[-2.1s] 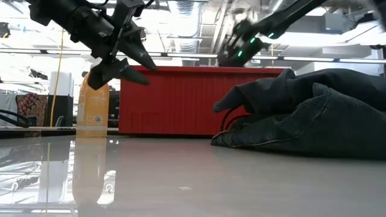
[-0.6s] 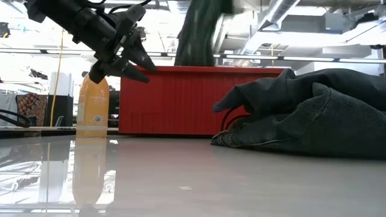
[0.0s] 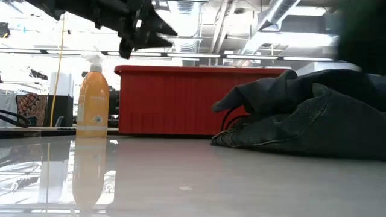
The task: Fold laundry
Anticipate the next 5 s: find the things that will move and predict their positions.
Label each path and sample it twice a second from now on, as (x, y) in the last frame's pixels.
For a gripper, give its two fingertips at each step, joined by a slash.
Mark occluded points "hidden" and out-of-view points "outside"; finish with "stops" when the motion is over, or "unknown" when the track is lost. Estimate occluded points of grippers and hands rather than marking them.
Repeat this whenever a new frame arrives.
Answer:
green button-up shirt: (365, 30) (314, 36) (271, 102) (265, 102) (256, 110) (256, 110) (256, 110) (256, 110) (243, 100) (229, 91) (172, 96)
robot's left gripper: (171, 41)/(175, 33) (182, 4)/outside (148, 23)/(152, 12) (151, 32)/(154, 23) (169, 34)/(169, 22) (192, 7)/outside (234, 42)/(227, 30) (231, 70)/(224, 58) (224, 77)/(220, 68) (175, 27)/(175, 27) outside
robot's right gripper: outside outside (188, 15)/(187, 22) outside (268, 8)/(266, 14) (289, 17)/(287, 24) (325, 7)/(321, 15) (331, 12)/(326, 20) (323, 16)/(318, 23) (335, 13)/(329, 21) (340, 6)/(332, 14)

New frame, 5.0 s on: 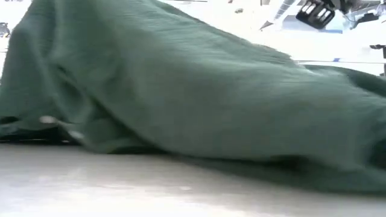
green button-up shirt: (172, 96) (157, 125) (161, 134) (160, 145) (164, 154) (174, 154) (183, 153) (191, 151) (189, 151) (186, 152) (190, 152)
robot's right gripper: (340, 6)/(332, 14) outside/(228, 0) (192, 165)/(192, 165) (290, 175)/(290, 175) (270, 124)/(269, 126) (233, 146)/(234, 156) (375, 159)/(375, 159) outside outside/(316, 101) (279, 33)/(273, 199) outside/(289, 110)

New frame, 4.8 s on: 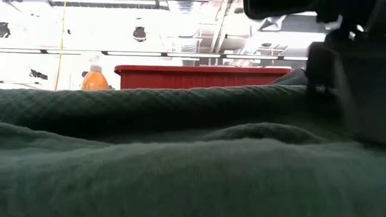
green button-up shirt: (190, 152) (190, 152) (184, 154) (205, 115) (211, 105) (205, 111) (203, 115) (202, 115) (193, 115) (190, 116) (190, 117)
robot's left gripper: outside outside outside outside (73, 38)/(66, 30) (80, 62)/(79, 55) (77, 107)/(70, 101) (37, 88)/(35, 87) outside outside outside
robot's right gripper: outside/(336, 123) (309, 66)/(289, 136) (218, 130)/(230, 188) (308, 52)/(307, 53) outside outside outside outside outside outside outside

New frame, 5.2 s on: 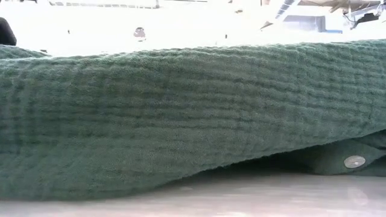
green button-up shirt: (190, 117) (190, 118) (190, 118) (192, 103) (196, 77) (201, 60) (204, 60) (270, 75) (286, 78) stops
robot's left gripper: outside outside outside outside outside outside outside outside (132, 78)/(133, 75) (160, 106)/(166, 105) (175, 126)/(181, 128)

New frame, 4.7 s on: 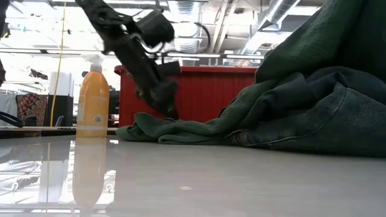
green button-up shirt: (286, 78) (285, 80) (246, 89) (202, 112) (202, 115) (211, 117) (214, 118) (213, 118) (212, 118) (209, 119) (208, 119)
robot's left gripper: (168, 115)/(175, 117) (172, 126)/(175, 127) (141, 96)/(141, 96) (93, 115)/(93, 115) (97, 114)/(97, 114) (98, 114)/(98, 114) (98, 114)/(97, 114) (96, 113)/(95, 113) (98, 112)/(97, 112) (94, 107)/(87, 104) (99, 99)/(86, 96)

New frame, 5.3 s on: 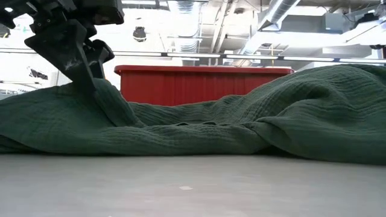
green button-up shirt: (208, 119) (210, 119) (157, 96) (187, 60) (184, 54) (176, 59) (174, 71) (176, 91) (182, 109) (188, 118) (202, 125)
robot's left gripper: (102, 91)/(91, 87) (98, 89)/(95, 87) outside outside outside outside outside outside outside outside outside
robot's right gripper: outside outside outside outside outside outside outside outside (308, 55)/(307, 56) (300, 67)/(298, 68) (319, 21)/(318, 30)

